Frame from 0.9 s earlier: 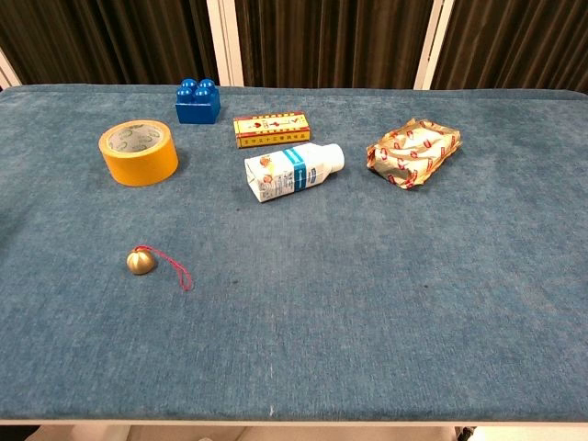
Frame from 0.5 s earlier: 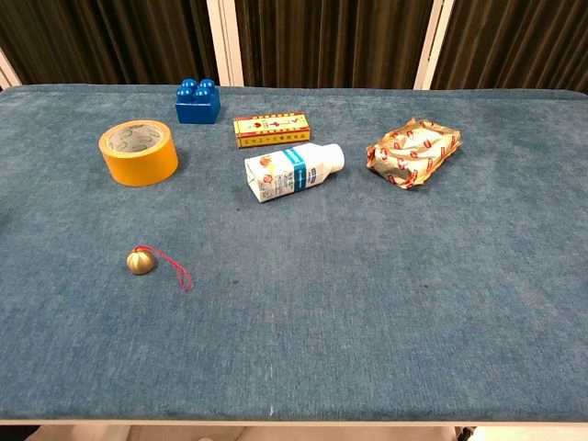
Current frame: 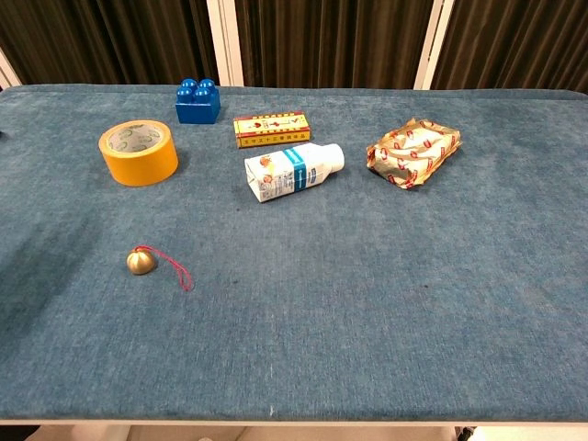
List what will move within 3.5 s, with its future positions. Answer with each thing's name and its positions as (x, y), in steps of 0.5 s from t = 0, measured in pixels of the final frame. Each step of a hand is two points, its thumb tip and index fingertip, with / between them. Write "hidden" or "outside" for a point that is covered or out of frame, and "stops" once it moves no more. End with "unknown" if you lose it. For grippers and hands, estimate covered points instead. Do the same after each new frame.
small gold bell with red string: (141, 262) (141, 262) (141, 262) (141, 262) (140, 263) (141, 261) (128, 204) (88, 106)
left robot hand: outside (73, 264)/(112, 203) (99, 275)/(131, 230) (121, 283)/(147, 247) (128, 281)/(149, 251) (135, 273)/(152, 249) (122, 218)/(141, 194) (83, 122)/(104, 96)

